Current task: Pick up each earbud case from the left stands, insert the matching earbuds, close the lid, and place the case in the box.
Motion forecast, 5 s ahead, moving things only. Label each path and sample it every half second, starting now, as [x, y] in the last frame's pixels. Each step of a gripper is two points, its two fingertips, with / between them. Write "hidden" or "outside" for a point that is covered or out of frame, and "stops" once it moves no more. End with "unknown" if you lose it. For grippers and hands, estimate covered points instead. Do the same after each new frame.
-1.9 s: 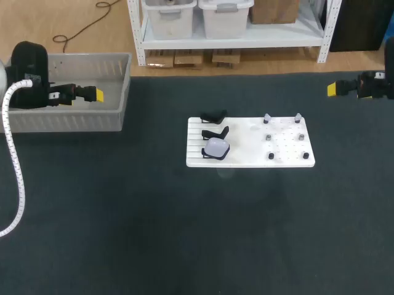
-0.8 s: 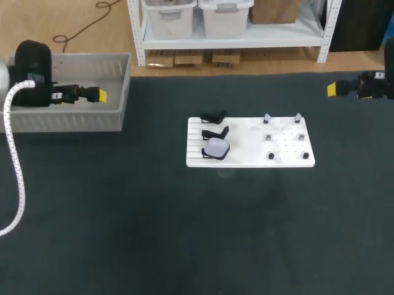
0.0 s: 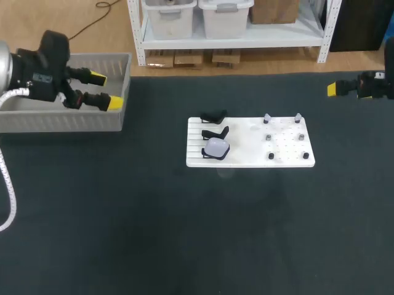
robot's left gripper: [105, 82]/[120, 102] [127, 86]/[131, 112] [150, 99]/[148, 126] [166, 112]/[161, 139] [181, 127]/[177, 154] [195, 131]/[192, 157] [202, 132]/[199, 159] [206, 141]/[205, 154] [210, 142]/[209, 155] [212, 143]/[212, 155] [214, 143]/[213, 154]

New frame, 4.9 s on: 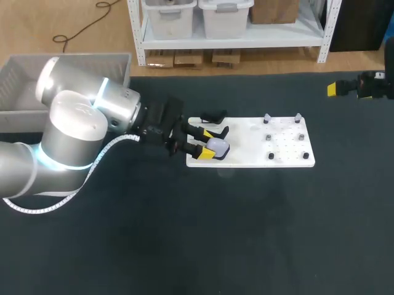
lavender earbud case: [217, 147] [217, 147] [217, 147] [210, 126] [203, 104] [200, 103] [201, 103] [211, 107] [214, 111] [217, 115] [217, 115]
robot's left gripper: [214, 142]/[213, 154] [215, 145]/[214, 154] [215, 146]/[215, 153] [209, 119]/[209, 126] [204, 104]/[203, 111] [198, 102]/[198, 109] [199, 102]/[198, 109] [211, 106]/[211, 114] [214, 111]/[214, 119] [217, 114]/[217, 122] [218, 115]/[217, 122]
robot's right gripper: [330, 92]/[358, 94] [330, 92]/[358, 94] [330, 92]/[358, 94] [330, 92]/[358, 94] [330, 92]/[358, 94] [330, 92]/[358, 94] [329, 92]/[357, 94] [322, 97]/[349, 95] [300, 106]/[328, 100] [274, 120]/[302, 113] [249, 125]/[276, 116]

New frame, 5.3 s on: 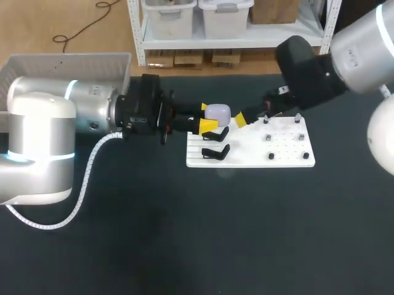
robot's right gripper: [240, 123]/[267, 115] [225, 125]/[252, 116] [222, 124]/[248, 116] [222, 118]/[248, 111] [237, 98]/[262, 86] [278, 103]/[309, 88] [288, 115]/[323, 101] [288, 117]/[323, 106] stops

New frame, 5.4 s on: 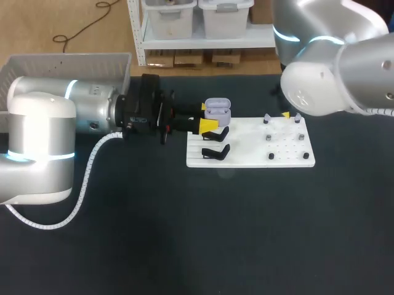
lavender earbud: [298, 117] hidden hidden hidden hidden hidden hidden hidden hidden hidden [307, 100]
robot's right gripper: [290, 116]/[315, 111] [291, 121]/[308, 117] [291, 122]/[307, 117] [291, 121]/[306, 117] [293, 120]/[307, 116] [294, 120]/[307, 116] [294, 120]/[306, 117] [294, 121]/[304, 118] [297, 118]/[303, 116] [303, 112]/[309, 111] [303, 97]/[310, 97]

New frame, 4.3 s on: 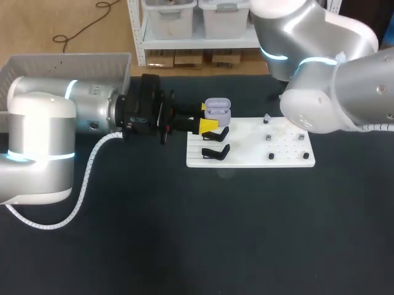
lavender earbud: hidden [307, 101] [307, 98] [301, 93] [279, 95] [278, 98] [272, 97] [260, 98] [239, 93] [238, 91] [234, 91]
robot's right gripper: [301, 115]/[307, 113] [304, 103]/[311, 102] [305, 98]/[312, 97] [300, 95]/[308, 95] [277, 98]/[285, 99] [275, 99]/[284, 100] [272, 89]/[280, 92] [259, 99]/[267, 102] [238, 94]/[246, 96] stops

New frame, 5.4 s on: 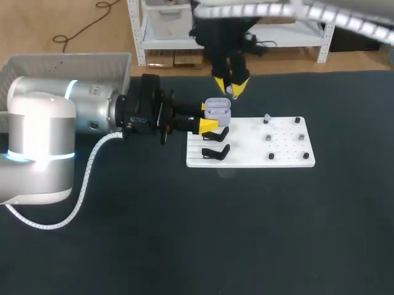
lavender earbud: [231, 92] [221, 93] [218, 100] [220, 103] [221, 105] [222, 106] [223, 108] stops
robot's right gripper: [231, 92]/[238, 95] [221, 94]/[227, 97] [217, 101]/[223, 104] [219, 104]/[225, 107] [221, 106]/[227, 110] [221, 107]/[227, 110] [223, 107]/[229, 110] [216, 99]/[232, 110] [234, 79]/[273, 99] [261, 74]/[306, 91] [271, 70]/[314, 87]

